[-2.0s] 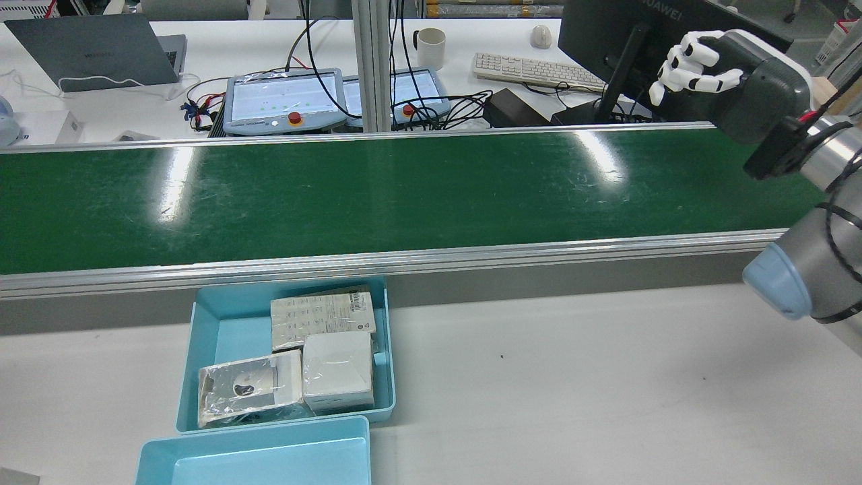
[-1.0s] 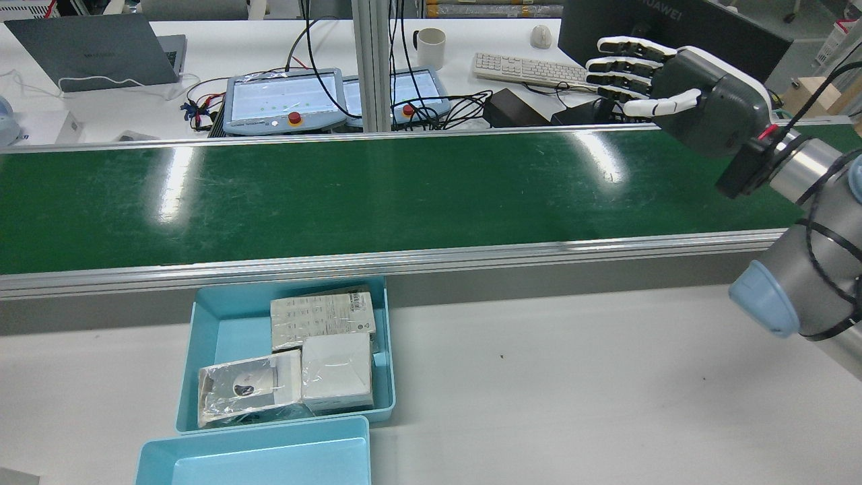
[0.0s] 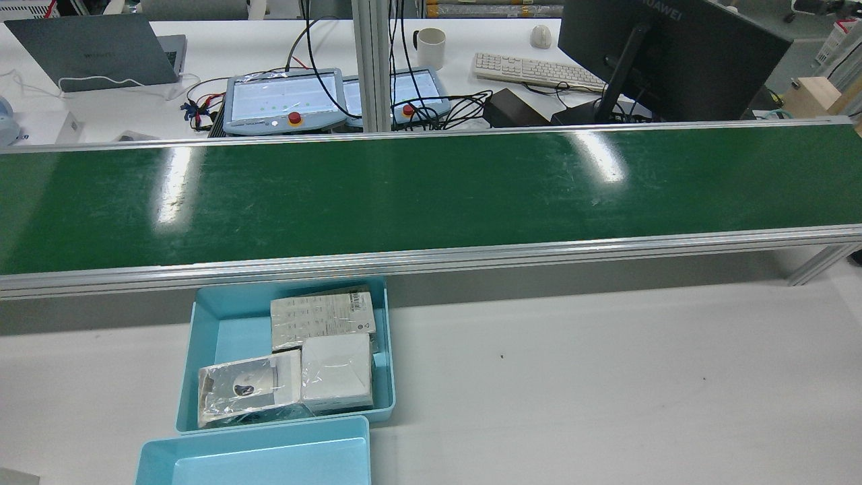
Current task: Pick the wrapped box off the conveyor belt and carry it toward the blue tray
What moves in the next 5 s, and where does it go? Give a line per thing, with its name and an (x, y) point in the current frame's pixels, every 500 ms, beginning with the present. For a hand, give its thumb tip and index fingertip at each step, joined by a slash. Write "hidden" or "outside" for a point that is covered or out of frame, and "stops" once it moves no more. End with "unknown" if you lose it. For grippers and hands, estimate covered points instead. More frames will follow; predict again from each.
white plastic-wrapped box: hidden hidden hidden hidden (3, 203) (6, 200) (12, 194) (18, 188) (30, 184) (44, 180) (60, 179)
five-fingered robot hand: outside (788, 42)/(718, 27) (651, 97)/(606, 55) (602, 124)/(564, 74) (600, 123)/(568, 63) (588, 132)/(565, 75) (588, 137)/(563, 81) (587, 142)/(562, 86) stops

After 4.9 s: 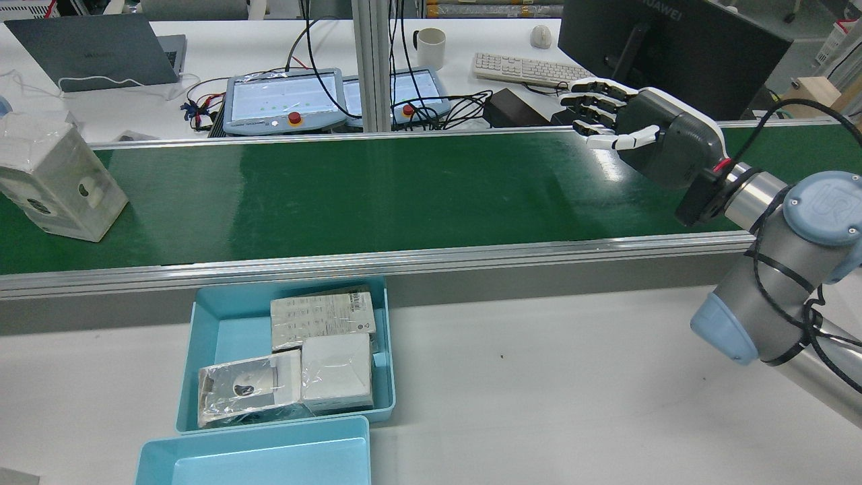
white plastic-wrapped box: (57, 179) (74, 177) (95, 175) (118, 174) (141, 173) (164, 172) (185, 171) (209, 170) (232, 170) (254, 168) (275, 167)
five-fingered robot hand: (587, 141)/(567, 88) (585, 148)/(562, 93) (591, 156)/(568, 102) (592, 154)/(570, 101) (589, 151)/(568, 100) (575, 141)/(554, 85) (554, 127)/(534, 65) (540, 116)/(524, 58) (534, 116)/(518, 58) (506, 143)/(486, 82) (489, 162)/(460, 100)

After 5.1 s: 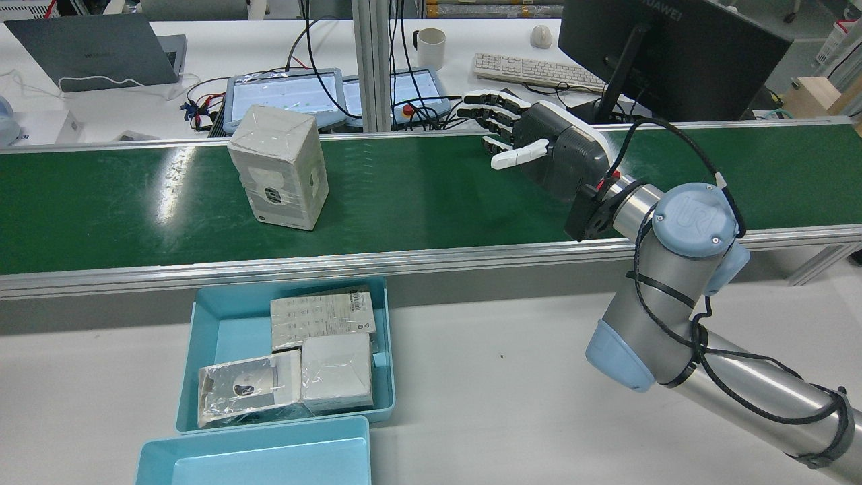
white plastic-wrapped box: (279, 167) (301, 166) (322, 165) (344, 164) (366, 163) (386, 162) (409, 161) (427, 159) (441, 157) (461, 151) (391, 207)
five-fingered robot hand: (492, 162)/(459, 100) (475, 155)/(455, 92) (469, 160)/(452, 98) (468, 167)/(450, 102) (463, 173)/(444, 106) (448, 176)/(431, 114) (435, 183)/(423, 117) (430, 180)/(421, 117) (438, 178)/(428, 111) (461, 172)/(457, 90) (388, 217)/(393, 127)

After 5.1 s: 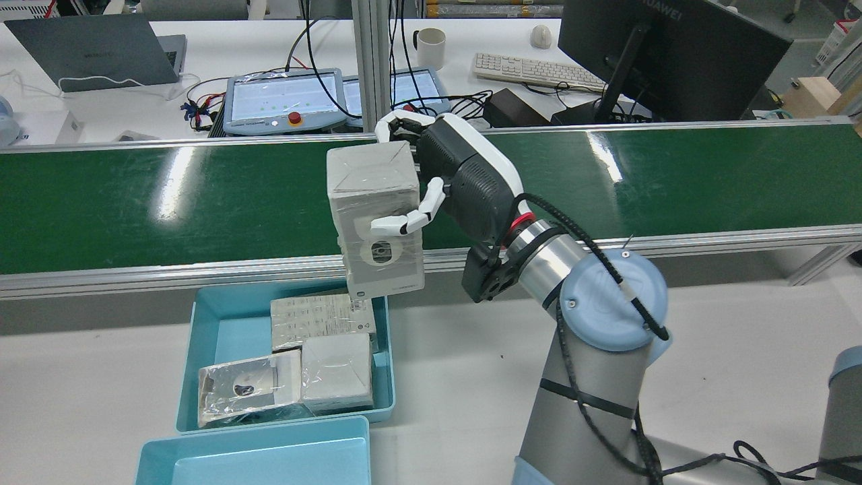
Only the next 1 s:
white plastic-wrapped box: (376, 220) (329, 257) (291, 288)
five-fingered robot hand: (372, 226)/(379, 136) (309, 247)/(313, 167) (257, 264)/(259, 193)

